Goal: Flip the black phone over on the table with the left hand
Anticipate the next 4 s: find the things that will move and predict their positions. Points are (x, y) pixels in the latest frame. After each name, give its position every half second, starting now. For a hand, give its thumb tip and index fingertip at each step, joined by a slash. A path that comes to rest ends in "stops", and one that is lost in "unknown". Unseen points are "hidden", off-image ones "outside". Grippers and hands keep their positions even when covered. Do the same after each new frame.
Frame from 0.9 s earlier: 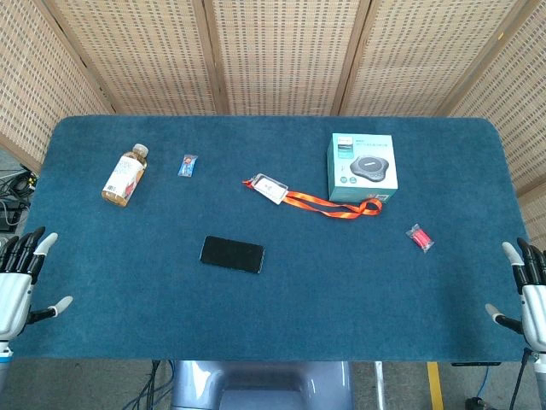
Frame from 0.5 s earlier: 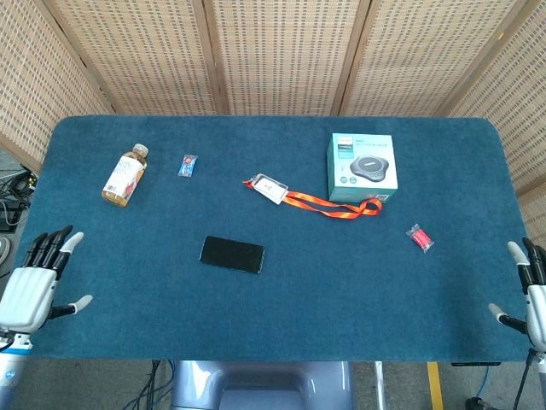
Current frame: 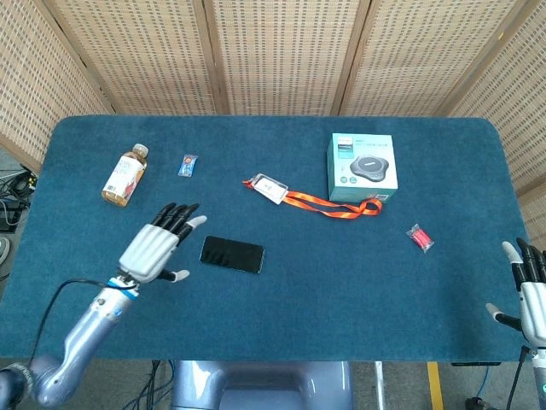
black phone with teal back: (232, 255) (232, 255) (232, 255) (232, 255) (232, 256) (243, 256) (253, 250) (243, 248) (225, 252)
left robot hand: (188, 272)/(206, 218) (236, 271)/(255, 234) (244, 273)/(260, 237) (241, 275)/(256, 241) (242, 276)/(254, 244) (255, 273)/(266, 241) (259, 269)/(267, 234) (239, 266)/(243, 224) (218, 265)/(218, 214)
right robot hand: (488, 305)/(505, 243) (498, 303)/(518, 242) (499, 302)/(521, 241) (500, 302)/(522, 240) (500, 302)/(522, 240) (499, 302)/(521, 240) (497, 302)/(519, 240) (494, 303)/(515, 241) (491, 303)/(511, 242)

